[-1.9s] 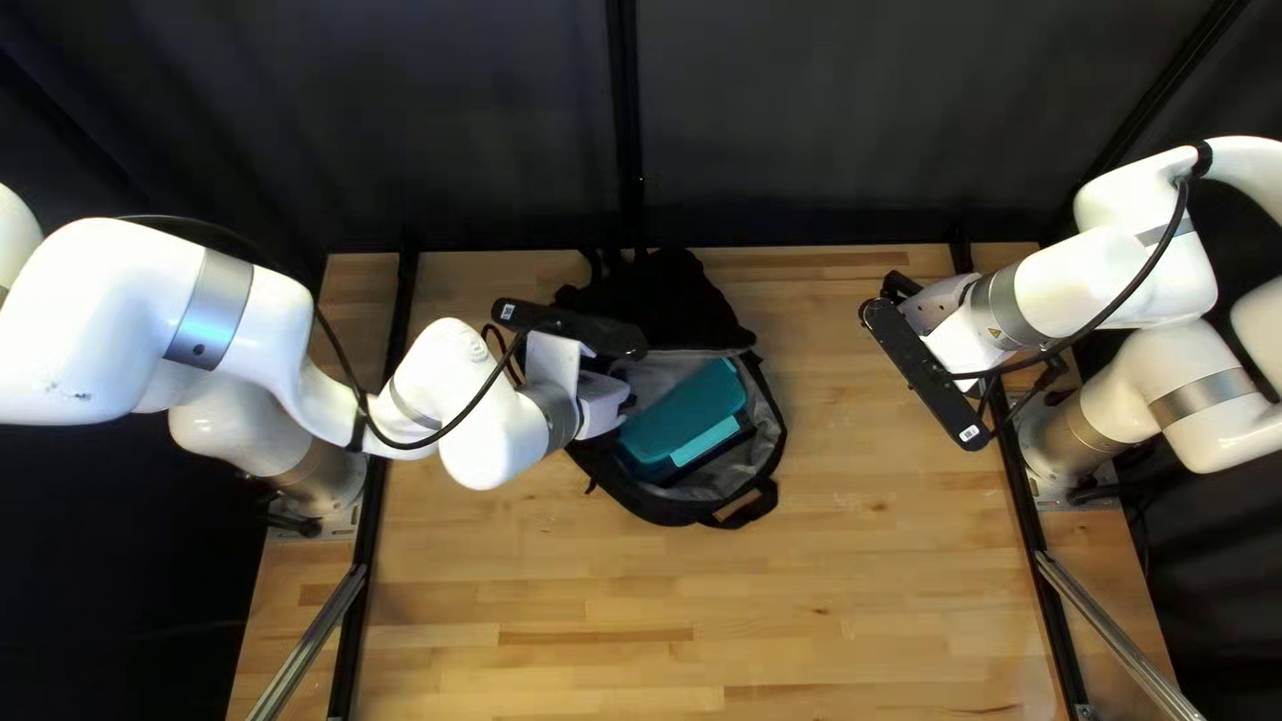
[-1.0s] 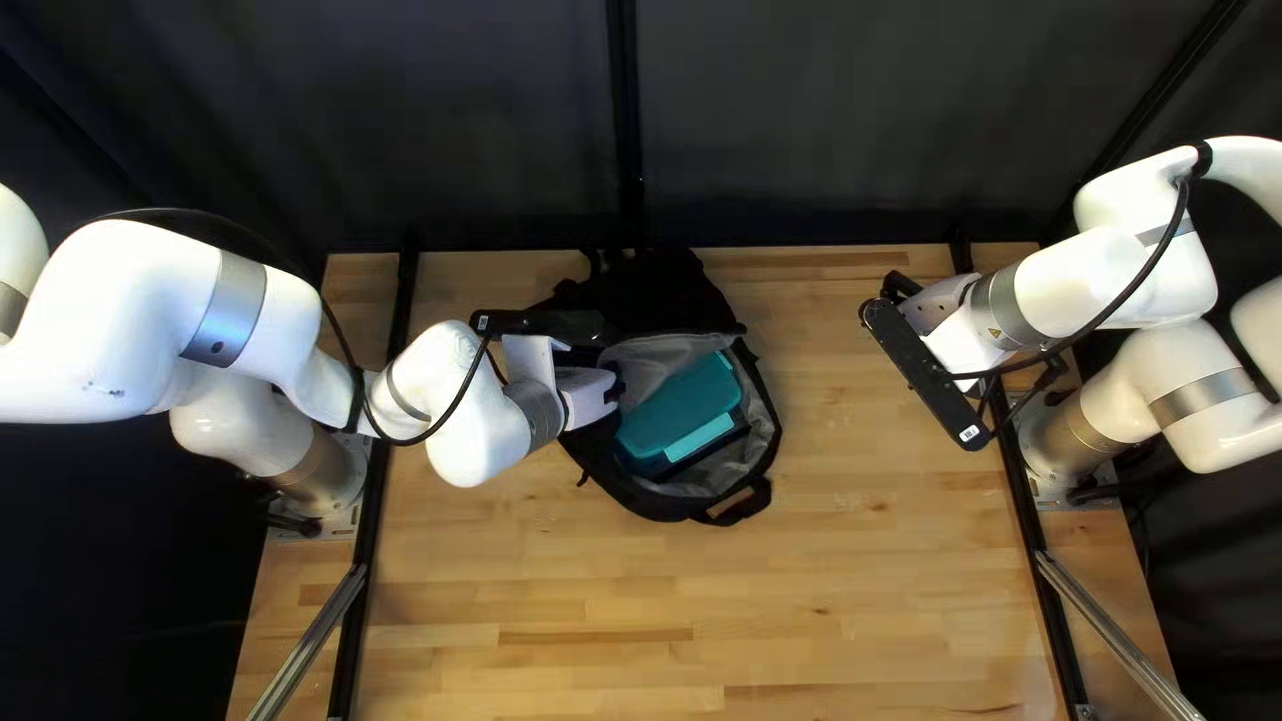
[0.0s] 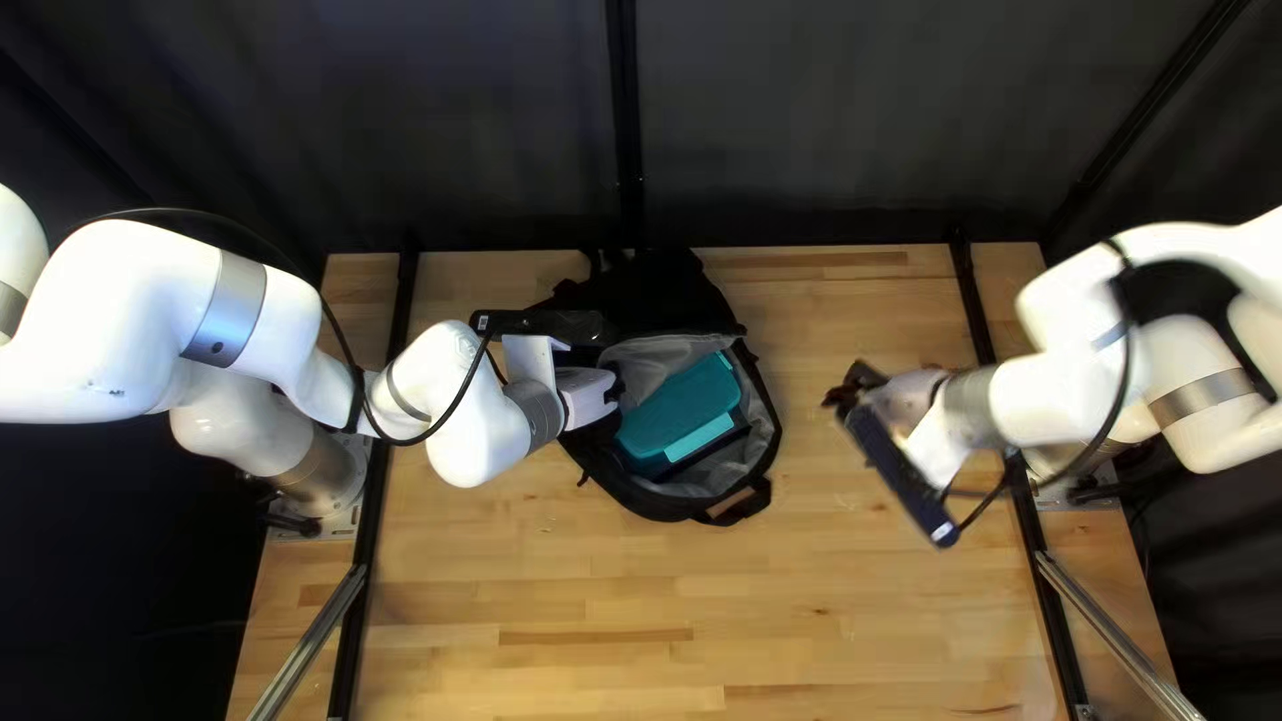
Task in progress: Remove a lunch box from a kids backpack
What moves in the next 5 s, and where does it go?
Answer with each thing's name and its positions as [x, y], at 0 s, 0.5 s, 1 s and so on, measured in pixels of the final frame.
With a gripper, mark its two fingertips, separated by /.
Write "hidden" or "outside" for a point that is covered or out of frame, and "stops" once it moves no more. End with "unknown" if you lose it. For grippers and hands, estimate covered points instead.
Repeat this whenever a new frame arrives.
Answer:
robot's right gripper: [869, 450]/[828, 396] [769, 481]/[728, 433] [719, 483]/[677, 439] [720, 457]/[679, 416] [718, 443]/[676, 401] [720, 435]/[678, 395] [709, 422]/[665, 381] [712, 436]/[668, 396] [712, 446]/[676, 416] [694, 434]/[694, 434] [700, 429]/[700, 429]

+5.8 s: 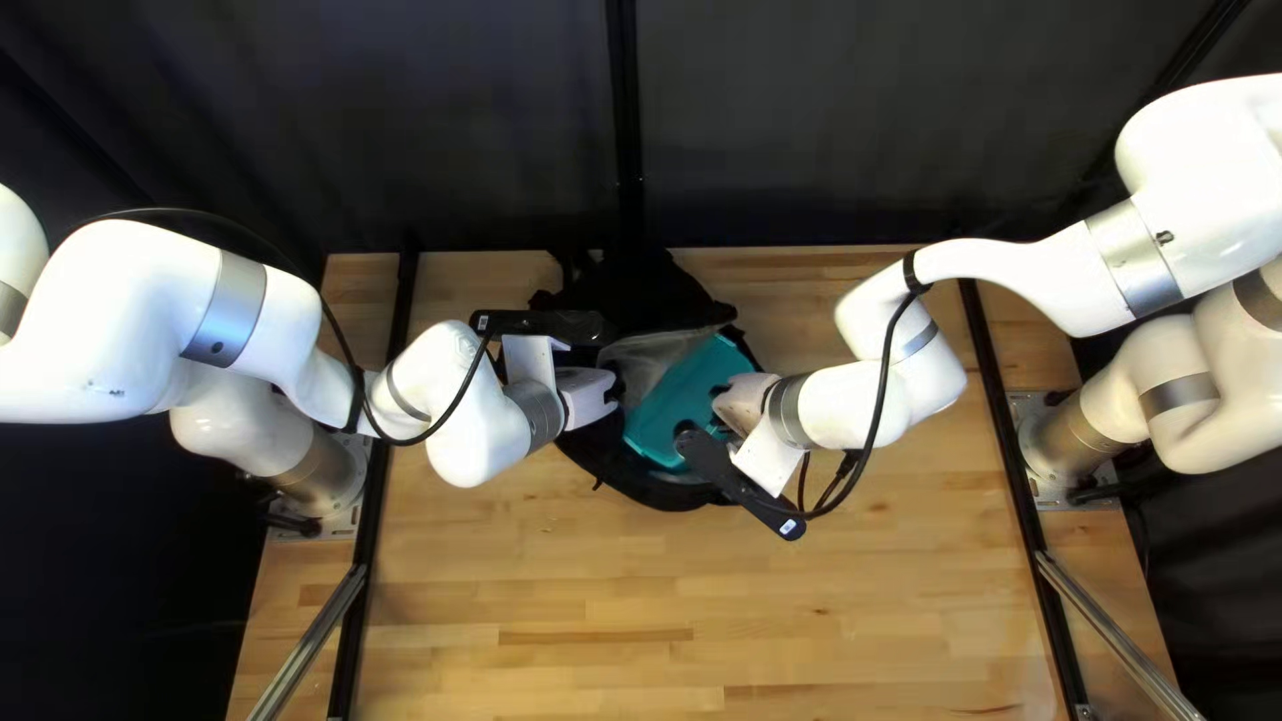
teal lunch box: [685, 397] [690, 388] [696, 379] [715, 384] [739, 394] [782, 385] [806, 368] [818, 344] [838, 338] [862, 340] [877, 338]
robot's right gripper: [718, 418]/[718, 418] [723, 395]/[723, 395] [723, 379]/[723, 379] [741, 392]/[740, 391] [786, 415]/[785, 414] [837, 404]/[836, 404] [861, 392]/[861, 392] [874, 365]/[874, 365] [897, 358]/[897, 358] [913, 367]/[913, 367] [920, 365]/[920, 365]

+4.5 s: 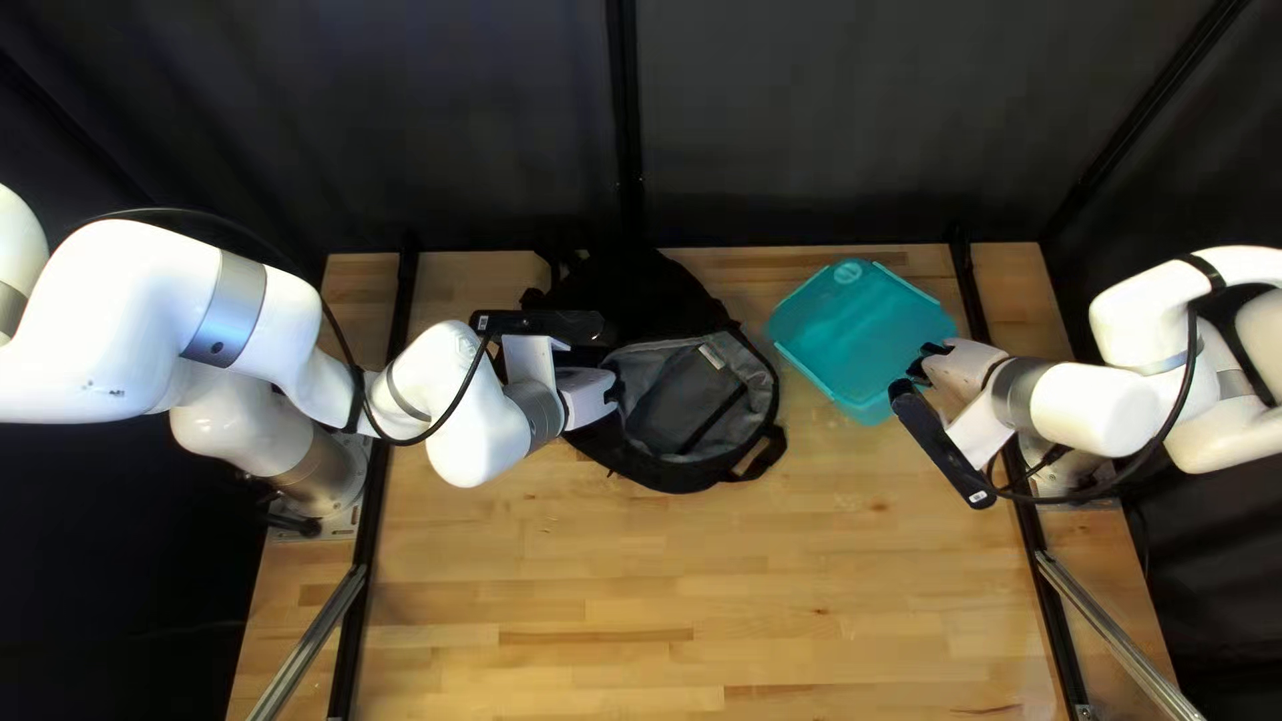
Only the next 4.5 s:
robot's left gripper: [606, 371]/[606, 371] [606, 371]/[606, 371] [606, 371]/[606, 371] [606, 371]/[606, 371] [606, 371]/[606, 371] [606, 371]/[606, 371] [606, 371]/[606, 371] [606, 371]/[606, 371] [573, 372]/[631, 375] [573, 372]/[631, 375]
robot's right gripper: [913, 367]/[913, 367] [920, 364]/[920, 364] [904, 380]/[904, 380] [891, 412]/[884, 369] [915, 414]/[904, 349] [961, 355]/[944, 284] [992, 316]/[969, 243] stops

